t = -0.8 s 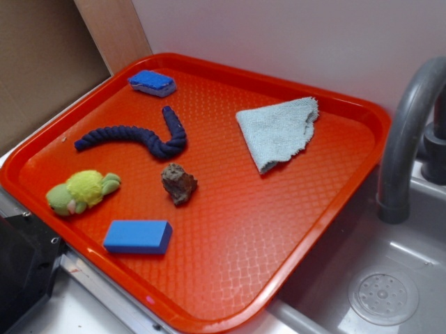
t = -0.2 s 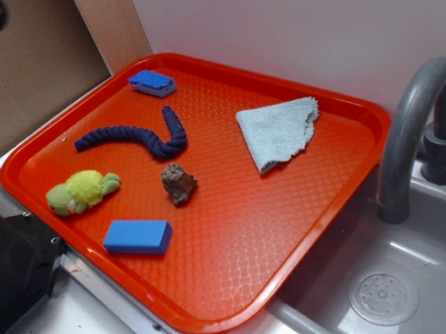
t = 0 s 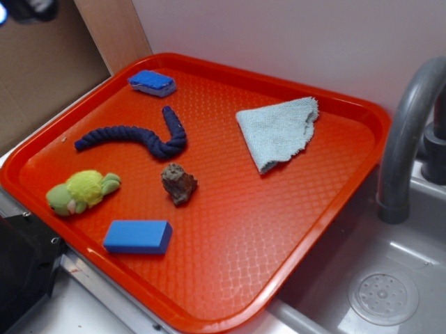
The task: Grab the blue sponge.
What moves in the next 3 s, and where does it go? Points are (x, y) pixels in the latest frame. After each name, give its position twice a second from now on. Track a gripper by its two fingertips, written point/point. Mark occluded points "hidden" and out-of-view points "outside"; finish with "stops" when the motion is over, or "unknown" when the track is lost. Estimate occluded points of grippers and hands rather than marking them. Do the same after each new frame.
blue sponge: (152, 83) (152, 83) (153, 83) (154, 82) (156, 81) (146, 76) (127, 33)
robot's right gripper: (14, 17)/(55, 13) (87, 27)/(139, 12) (141, 57)/(190, 43) (149, 73)/(192, 61) (160, 88)/(196, 77) (156, 89)/(184, 83) (137, 37)/(168, 43)

